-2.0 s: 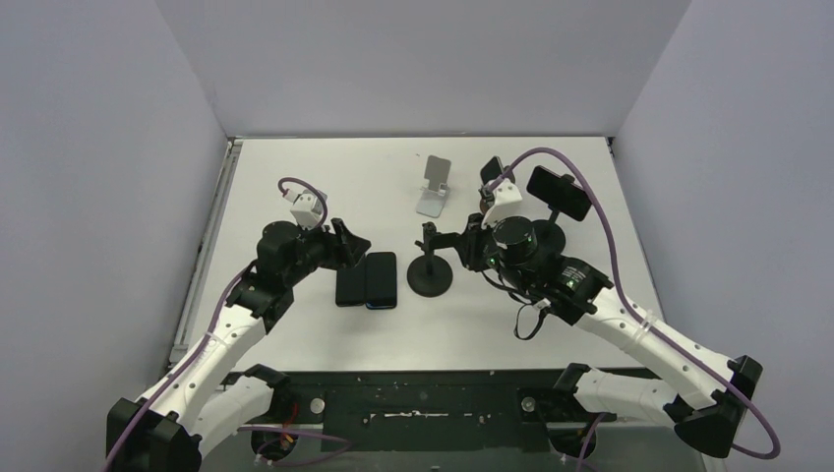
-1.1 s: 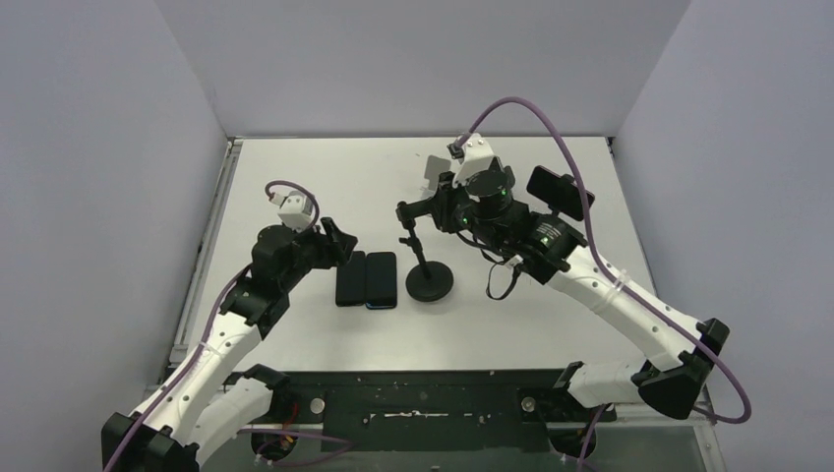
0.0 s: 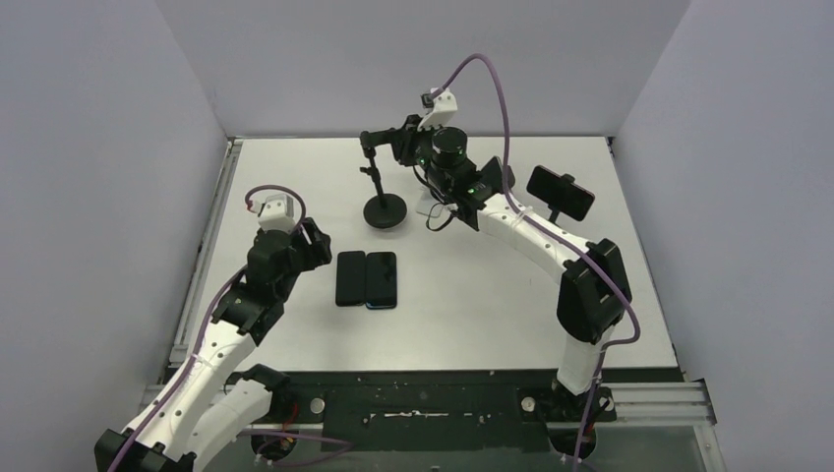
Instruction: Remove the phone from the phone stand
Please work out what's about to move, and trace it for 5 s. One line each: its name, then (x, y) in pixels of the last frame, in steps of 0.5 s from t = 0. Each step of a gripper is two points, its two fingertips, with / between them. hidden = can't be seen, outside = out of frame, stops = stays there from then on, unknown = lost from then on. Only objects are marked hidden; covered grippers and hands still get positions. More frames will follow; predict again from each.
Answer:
robot's left gripper: (305, 240)/(326, 236) (307, 240)/(327, 237) (308, 240)/(328, 237) (309, 241)/(330, 237) (309, 241)/(330, 237) (312, 241)/(332, 238) (320, 241)/(346, 240) (336, 237)/(359, 238) stops
robot's right gripper: (394, 132)/(396, 131) (397, 127)/(399, 127) (395, 133)/(398, 133) (394, 137)/(405, 136) (394, 138)/(413, 136) (414, 124)/(441, 124) (508, 149)/(545, 150) (486, 248)/(514, 247) (484, 228)/(509, 238) (491, 212)/(514, 224) (490, 205)/(516, 216)

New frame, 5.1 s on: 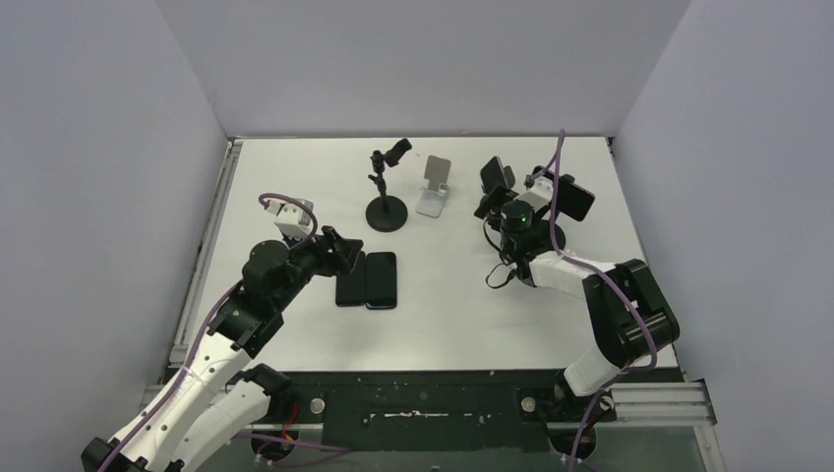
black phone with pale edge: (495, 184) (495, 184) (495, 184) (495, 184) (494, 182) (497, 183) (500, 186) (502, 186) (503, 184) (497, 180) (477, 181)
robot's left gripper: (337, 237)/(359, 240) (338, 238)/(360, 241) (339, 238)/(361, 241) (339, 238)/(361, 242) (340, 238)/(362, 242) (340, 238)/(362, 242) (341, 239)/(363, 242) (341, 239)/(363, 242) (341, 239)/(363, 242) (336, 238)/(358, 240) (344, 220)/(367, 226)
robot's right gripper: (488, 199)/(515, 211) (489, 200)/(513, 210) (494, 201)/(511, 209) (497, 200)/(507, 204) (499, 201)/(503, 203) (500, 202)/(504, 204) (503, 202)/(505, 203) (506, 201)/(508, 202) (504, 198)/(507, 198) (501, 193)/(503, 194) (489, 198)/(491, 198)

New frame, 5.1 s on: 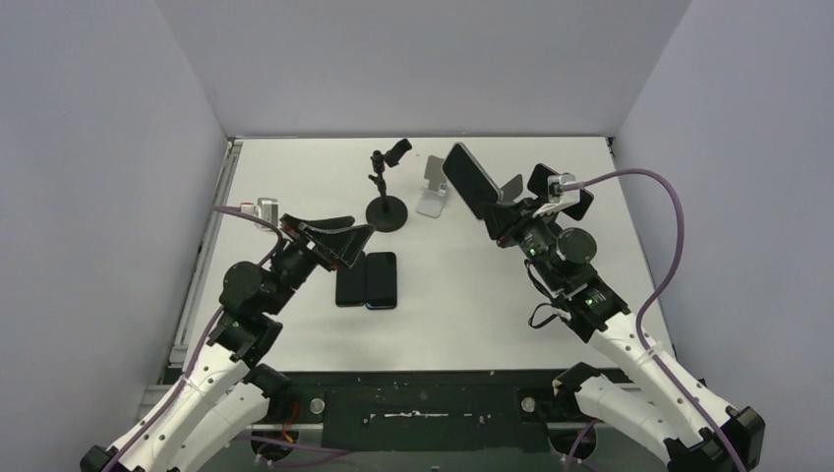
black phone with pale edge: (473, 181) (435, 194) (396, 207) (386, 206) (385, 207) (384, 215) (391, 238) (401, 270) (408, 294) (409, 293) (421, 282)
robot's left gripper: (354, 217)/(372, 224) (386, 222)/(387, 236) (380, 204)/(380, 222) (372, 206)/(370, 218) (375, 209)/(374, 213) (379, 214)/(378, 215) (396, 249)/(396, 250) (403, 288)/(403, 289) (403, 290)/(402, 291) (403, 291)/(402, 293) (401, 267)/(398, 293)
robot's right gripper: (484, 203)/(486, 202) (456, 218)/(457, 217) (408, 240)/(409, 238) (413, 231)/(413, 230) (411, 234)/(411, 232) (409, 251)/(415, 230) (424, 250)/(444, 219) (419, 288)/(432, 257) (412, 303)/(415, 289) (409, 296)/(410, 293) (413, 290)/(413, 288)

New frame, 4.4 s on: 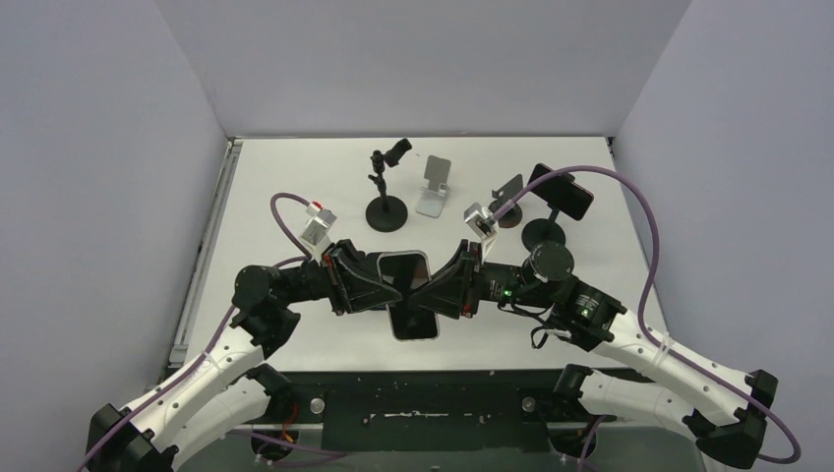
black phone with pale edge: (408, 295) (420, 283) (436, 279) (436, 284) (423, 277) (416, 273) stops
robot's left gripper: (403, 291)/(402, 293) (403, 273)/(398, 297) (319, 240)/(348, 248) (305, 247)/(339, 251) (311, 248)/(345, 254) stops
robot's right gripper: (409, 297)/(410, 294) (411, 292)/(411, 290) (438, 270)/(440, 269) (435, 284)/(437, 285) (422, 274)/(424, 275) (416, 270)/(418, 271) (414, 268)/(420, 271) (417, 267)/(426, 270) (423, 266)/(435, 269) (418, 277)/(430, 278) (438, 245)/(459, 245)

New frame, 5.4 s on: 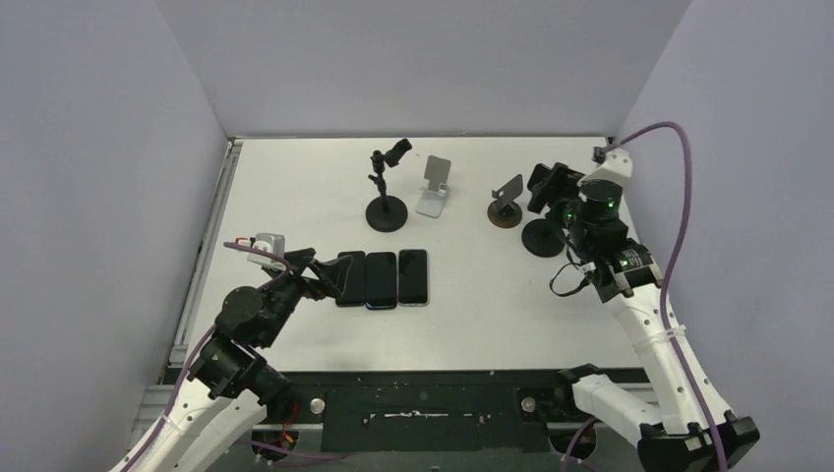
black phone with purple edge: (560, 192) (560, 192) (560, 192) (560, 192) (558, 189) (556, 188) (554, 192) (550, 199) (540, 208) (522, 223) (497, 238)
black round-base stand with straight post: (549, 219) (549, 219) (549, 219) (549, 219) (547, 217) (545, 217) (543, 220) (540, 228) (531, 238) (517, 251) (492, 264)
robot's left gripper: (316, 248)/(350, 254) (329, 250)/(361, 258) (332, 250)/(362, 260) (336, 251)/(365, 262) (337, 251)/(367, 263) (338, 252)/(367, 264) (339, 252)/(368, 264) (339, 252)/(368, 265) (340, 252)/(369, 265) (342, 253)/(370, 266) (354, 257)/(380, 272)
robot's right gripper: (537, 189)/(568, 199) (584, 217)/(611, 235) (584, 198)/(610, 213) (576, 201)/(596, 212) (573, 201)/(586, 208) (566, 203)/(579, 209) (566, 206)/(571, 208) (563, 215)/(564, 215) (554, 222)/(556, 223) (536, 241)/(538, 241) (514, 253)/(516, 253)

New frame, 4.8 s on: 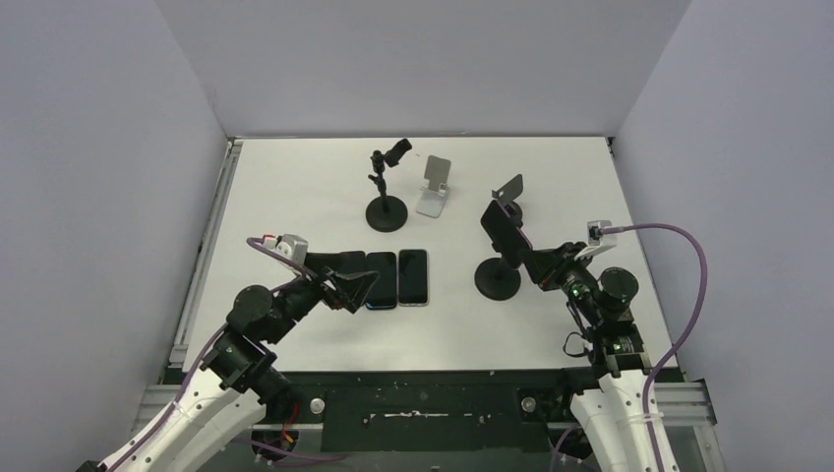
black phone with purple edge: (506, 235) (478, 244) (476, 248) (477, 252) (479, 253) (480, 255) (480, 256) (481, 257) (482, 257) (480, 260) (480, 266)
black round-base stand with straight post: (500, 261) (474, 269) (472, 272) (473, 275) (477, 279) (478, 280) stops
robot's left gripper: (350, 255)/(377, 271) (357, 258)/(383, 275) (387, 233)/(411, 258) (415, 220)/(433, 260) (445, 225)/(449, 267) (457, 227)/(457, 268) (464, 225)/(461, 265) (464, 228)/(462, 261) (463, 231)/(464, 262) (456, 236)/(460, 266) (457, 246)/(465, 276)
robot's right gripper: (521, 251)/(523, 251) (498, 257)/(499, 257) (496, 259)/(498, 258) (500, 260)/(501, 259) (503, 259)/(505, 258) (503, 263)/(504, 262) (503, 265)/(504, 264) (503, 266)/(505, 265) (495, 269)/(513, 264) (500, 261)/(520, 255) (502, 258)/(521, 253)

